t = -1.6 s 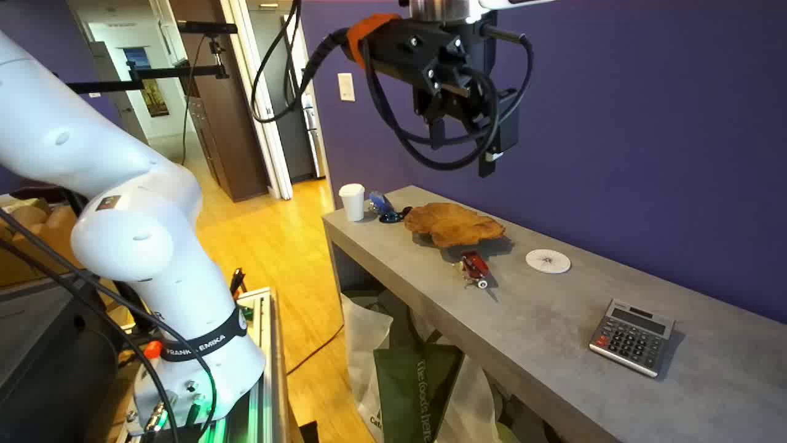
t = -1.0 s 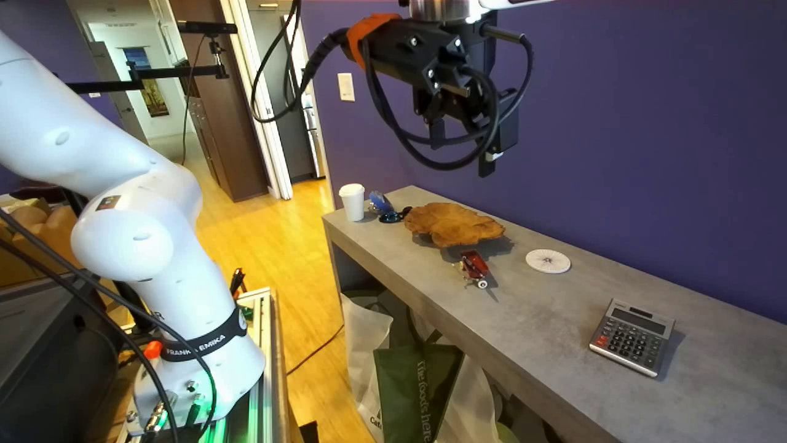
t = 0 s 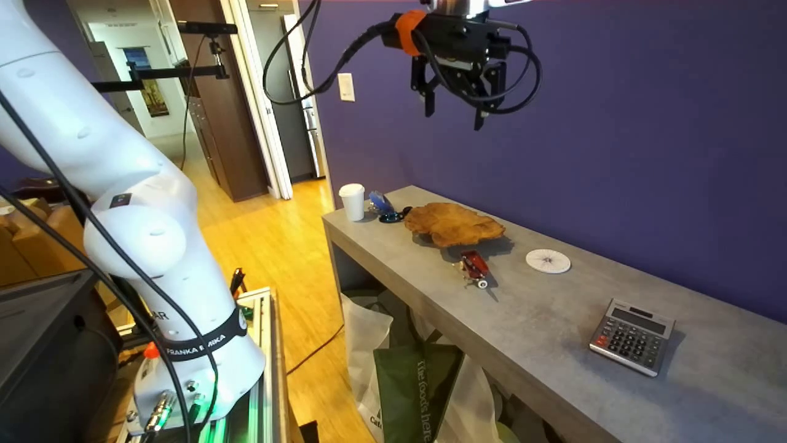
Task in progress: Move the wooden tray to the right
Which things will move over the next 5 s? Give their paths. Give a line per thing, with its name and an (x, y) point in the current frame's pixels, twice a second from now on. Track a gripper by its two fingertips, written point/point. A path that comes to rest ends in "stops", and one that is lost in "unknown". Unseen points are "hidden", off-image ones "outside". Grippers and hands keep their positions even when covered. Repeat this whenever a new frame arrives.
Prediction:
gripper: (478, 128)/(433, 116) (470, 144)/(432, 128) (477, 191)/(447, 172) (478, 194)/(448, 175) (478, 204)/(451, 182) (489, 233)/(466, 209) (495, 243)/(474, 219) (496, 247)/(476, 223) (491, 247)/(477, 230) (496, 243)/(486, 231) (495, 243)/(483, 230)

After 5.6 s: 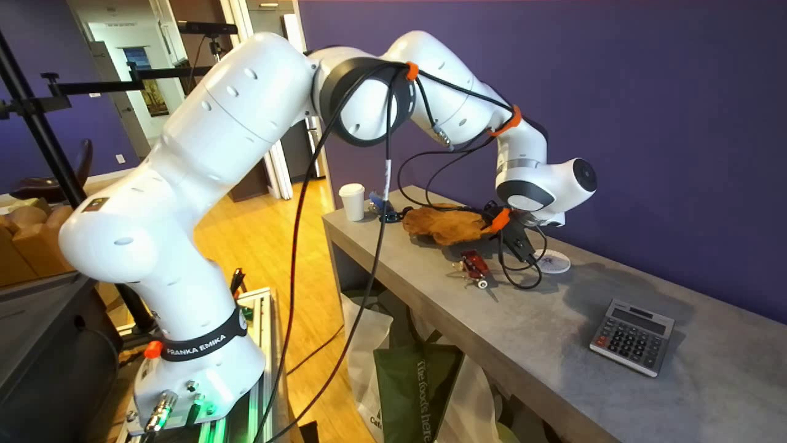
wooden tray: (451, 225) (445, 225) (439, 226) (434, 208) (449, 211) (465, 216) (474, 226) (483, 236) (560, 264) (643, 295) (678, 319)
gripper: (490, 240)/(483, 231) (487, 235)/(485, 232) (482, 235)/(480, 233) (475, 223)/(474, 220) (494, 230)/(493, 227) (504, 253)/(503, 249) (501, 259)/(500, 255) (515, 273)/(515, 269) (573, 301)/(574, 296) (647, 345)/(649, 339) (675, 364)/(678, 358)

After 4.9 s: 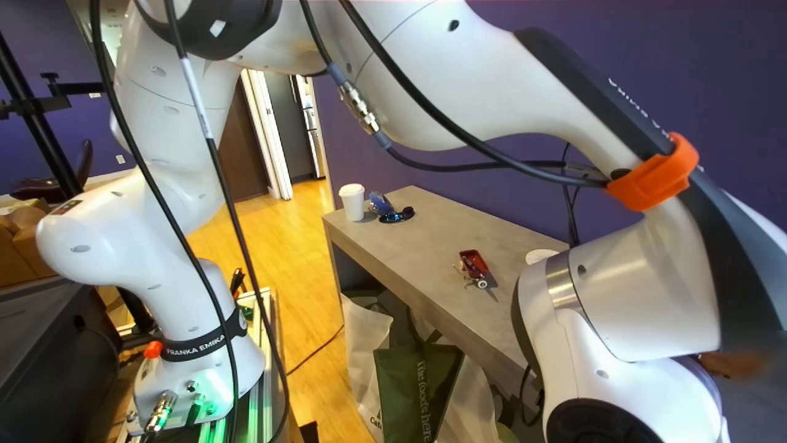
wooden tray: (674, 314) (705, 351) (716, 370) (718, 362) (716, 363) (710, 358) (701, 350) (688, 344) (687, 347) (699, 351) (708, 355)
gray calculator: hidden hidden hidden (632, 337) (632, 337) (630, 337) (615, 339) (594, 344) stops
gripper: (676, 362)/(679, 357) (685, 399)/(688, 394) (721, 426)/(725, 421) outside/(744, 438) outside/(743, 441) (731, 438)/(734, 432) (708, 425)/(710, 419) (684, 409)/(686, 404) (669, 397)/(672, 392) (704, 423)/(708, 419) (711, 423)/(715, 418)

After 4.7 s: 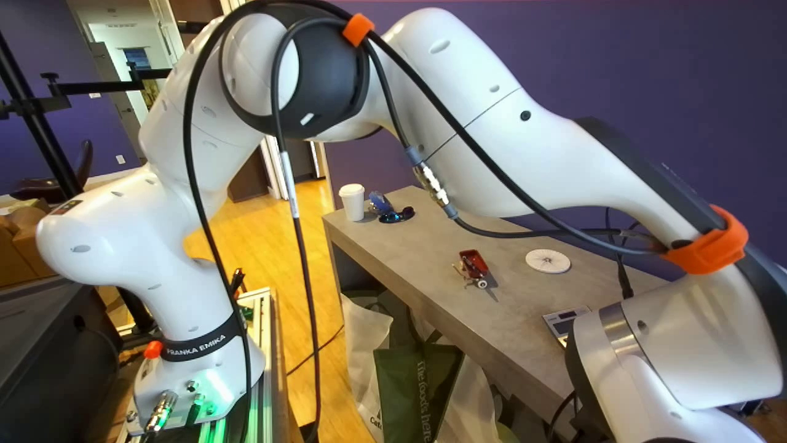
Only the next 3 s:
gripper: (710, 429)/(714, 424) (710, 417)/(714, 412) (711, 399)/(715, 393) (712, 402)/(727, 373) (713, 419)/(733, 366) (695, 413)/(698, 344) (664, 394)/(643, 319)

